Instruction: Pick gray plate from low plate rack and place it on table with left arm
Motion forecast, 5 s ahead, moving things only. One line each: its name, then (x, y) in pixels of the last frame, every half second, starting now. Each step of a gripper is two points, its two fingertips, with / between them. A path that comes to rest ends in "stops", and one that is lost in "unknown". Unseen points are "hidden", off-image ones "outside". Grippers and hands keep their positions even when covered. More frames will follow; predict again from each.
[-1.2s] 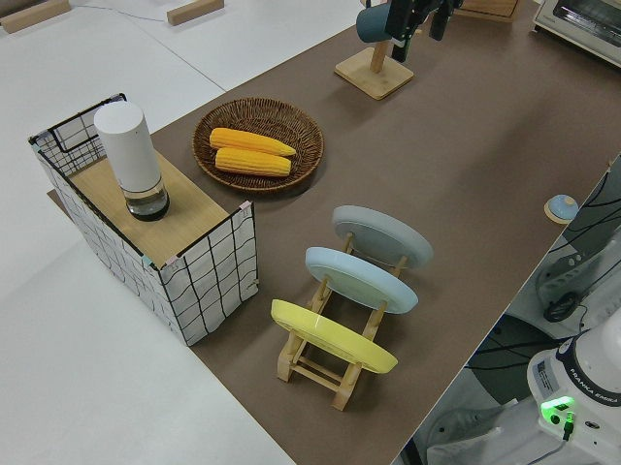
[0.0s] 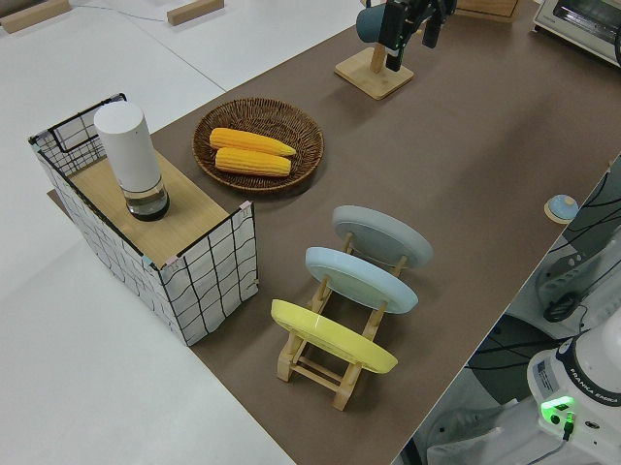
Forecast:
gray plate: (382, 238) (382, 238) (382, 238) (382, 238) (382, 238) (382, 238) (383, 238) (384, 236) (384, 235) (393, 213) (406, 190)
black robot gripper: (393, 69)/(429, 46) (397, 92)/(430, 67) (400, 115)/(432, 88) (400, 137)/(429, 110) (386, 171)/(413, 143) (368, 208)/(393, 179) (365, 224)/(384, 199) (369, 228)/(381, 212) (374, 232)/(378, 225) (383, 207)/(388, 200) (394, 185)/(399, 178)

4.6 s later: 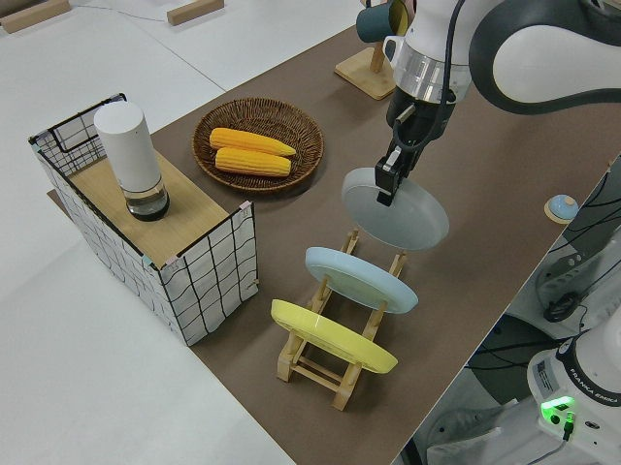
gray plate: (395, 208) (408, 185) (422, 162) (426, 157) (425, 165) (424, 169) hidden hidden (419, 195) stops
black robot gripper: (385, 202)/(390, 195) (396, 181)/(401, 173) (407, 159)/(413, 152) (407, 158)/(414, 151) (401, 170)/(408, 164) (397, 182)/(404, 175) (396, 192)/(404, 186) (392, 197)/(407, 186) (384, 200)/(411, 180) (379, 178)/(412, 152) (376, 149)/(410, 120)

